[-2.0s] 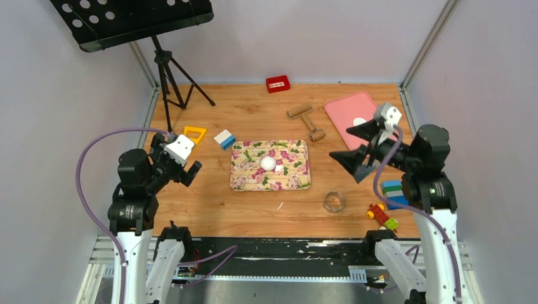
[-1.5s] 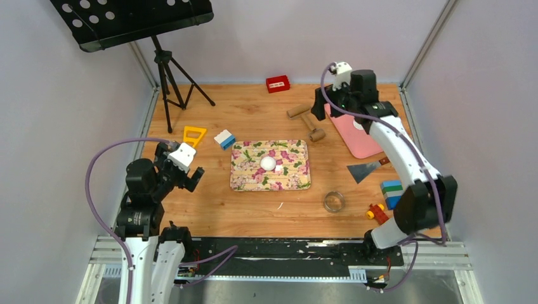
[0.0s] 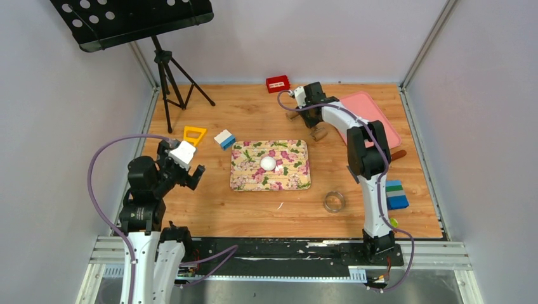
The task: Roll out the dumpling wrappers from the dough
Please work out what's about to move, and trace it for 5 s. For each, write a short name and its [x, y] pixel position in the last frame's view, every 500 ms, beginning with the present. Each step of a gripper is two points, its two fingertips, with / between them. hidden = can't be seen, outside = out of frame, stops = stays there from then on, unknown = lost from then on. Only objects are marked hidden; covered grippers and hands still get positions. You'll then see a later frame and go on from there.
wooden dough roller: [306, 122] [303, 134] [300, 149] [295, 166] [288, 177] [281, 187] [277, 180] [270, 165] [265, 153] stops
robot's left gripper: [180, 150]/[203, 165] [176, 112]/[199, 129] [227, 89]/[242, 114] [261, 108]/[271, 126] [273, 157]/[276, 172] [275, 173]/[275, 182] [275, 180]/[275, 180] [254, 153]/[254, 153] stops
robot's right gripper: [310, 124]/[312, 122] [321, 105]/[325, 101] [309, 154]/[311, 148] [298, 187]/[296, 182] [294, 185]/[292, 179] [292, 183]/[290, 178] [293, 185]/[290, 177] [294, 130]/[310, 99] [311, 94]/[325, 89] [303, 104]/[312, 97] [284, 136]/[288, 117]

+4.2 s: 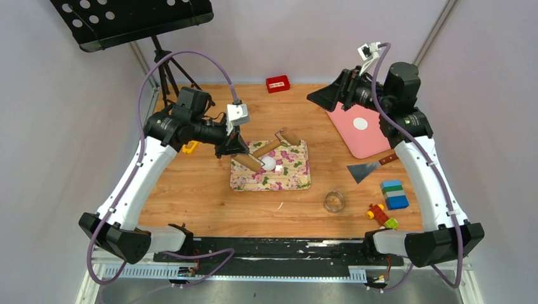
wooden dough roller: [266, 151] [266, 151] [265, 156] [263, 152] [262, 148] [261, 145] [259, 144] [260, 141] [267, 137] [272, 140] [274, 145]
robot's left gripper: [249, 151]/[249, 151] [250, 152]/[250, 152] [251, 154]/[251, 154] [249, 149]/[249, 149] [248, 146]/[248, 146] [245, 142]/[245, 142] [244, 141]/[244, 141] [244, 142]/[244, 144] [239, 130]/[247, 146] [227, 146]/[239, 162] [229, 141]/[241, 156]
robot's right gripper: [308, 95]/[321, 91] [295, 118]/[303, 107] [282, 146]/[284, 123] [286, 144]/[289, 121] [283, 153]/[281, 134] [268, 147]/[265, 133] [262, 144]/[260, 132] [259, 141]/[259, 136] [261, 134]/[263, 128] [271, 142]/[274, 135] [266, 145]/[269, 139]

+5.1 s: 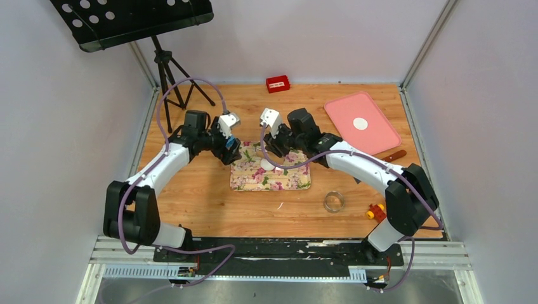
robot's left gripper: [229, 142]/[241, 157] [227, 146]/[240, 159] [243, 120]/[251, 135] [250, 138]/[254, 148] [251, 137]/[254, 144] [252, 144]/[253, 145] stops
robot's right gripper: [266, 147]/[269, 141] [266, 151]/[269, 145] [275, 148]/[278, 143] [279, 143]/[283, 137] [279, 148]/[282, 143] [275, 150]/[277, 145] [272, 150]/[275, 145] [273, 142]/[277, 137] [277, 144]/[280, 139] [276, 146]/[279, 140] [274, 148]/[277, 142]

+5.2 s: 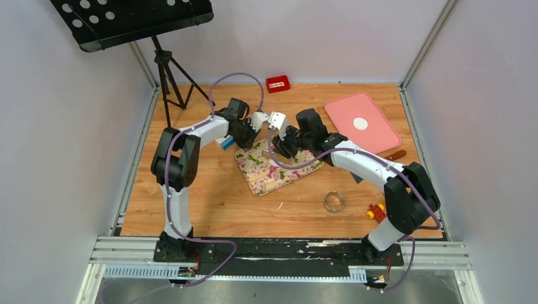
robot's right gripper: [273, 150]/[276, 145] [275, 161]/[277, 156] [271, 148]/[274, 142] [274, 150]/[276, 144] [273, 150]/[276, 145] [272, 144]/[275, 138] [274, 148]/[276, 142] [275, 155]/[277, 150] [272, 139]/[275, 133] [274, 145]/[277, 139] [274, 144]/[276, 138]

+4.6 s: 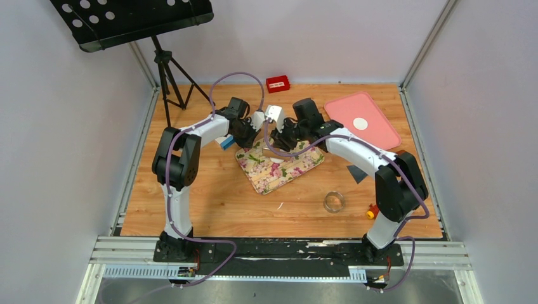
wooden dough roller: [280, 142] [280, 143] [280, 144] [281, 144] [281, 146] [282, 148] [283, 153] [283, 159] [281, 149] [280, 142] [283, 145]
robot's right gripper: [274, 145]/[277, 139] [274, 144]/[276, 138] [273, 145]/[275, 139] [273, 149]/[274, 143] [273, 152]/[274, 146] [273, 154]/[274, 147] [275, 159]/[275, 153] [278, 160]/[279, 154] [274, 144]/[276, 138] [275, 146]/[277, 140] [276, 150]/[278, 144]

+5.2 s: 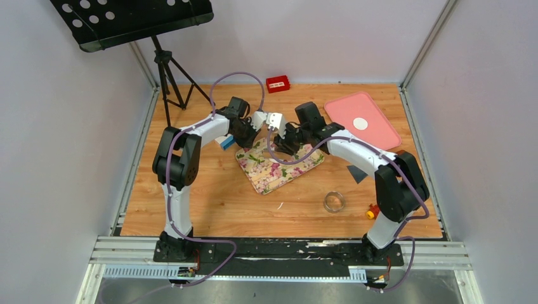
wooden dough roller: [283, 145] [284, 145] [284, 146] [284, 147] [284, 150] [283, 158] [288, 151] [288, 141] [287, 144] [284, 145] [282, 145]
robot's right gripper: [277, 150]/[278, 144] [277, 152]/[278, 146] [277, 153]/[278, 147] [277, 154]/[278, 148] [277, 156]/[278, 150] [279, 166]/[279, 160] [284, 148]/[287, 144] [284, 136]/[289, 133] [281, 139]/[286, 137] [278, 141]/[283, 138] [272, 143]/[277, 140]

